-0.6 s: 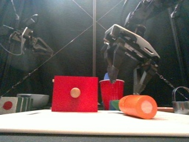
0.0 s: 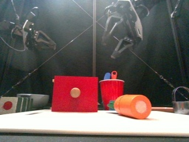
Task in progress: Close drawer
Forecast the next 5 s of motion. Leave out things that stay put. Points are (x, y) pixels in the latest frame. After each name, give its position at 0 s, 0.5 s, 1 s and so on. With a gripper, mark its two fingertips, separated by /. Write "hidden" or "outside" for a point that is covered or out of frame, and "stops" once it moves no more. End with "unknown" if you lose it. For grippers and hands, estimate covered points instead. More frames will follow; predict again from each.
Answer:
red wooden drawer box: (75, 94) (75, 94) (75, 94) (75, 94) (75, 94) (74, 94) (70, 93) stops
left gripper: (56, 44)/(55, 49) (56, 44)/(55, 48) (56, 44)/(55, 48) (66, 56)/(64, 59) (73, 65)/(72, 66) (78, 75)/(77, 76) (78, 75)/(77, 77) (78, 76)/(76, 77) (78, 78)/(77, 79) (79, 79)/(78, 80) (85, 80)/(83, 81)
right gripper: (103, 44)/(113, 58) (99, 38)/(105, 52) (94, 31)/(98, 47) (95, 58)/(99, 65) (101, 79)/(103, 80) (97, 93)/(99, 94) (94, 92)/(96, 93) (93, 92)/(95, 93) (78, 70)/(81, 71) (60, 80)/(63, 82) (53, 83)/(56, 84)

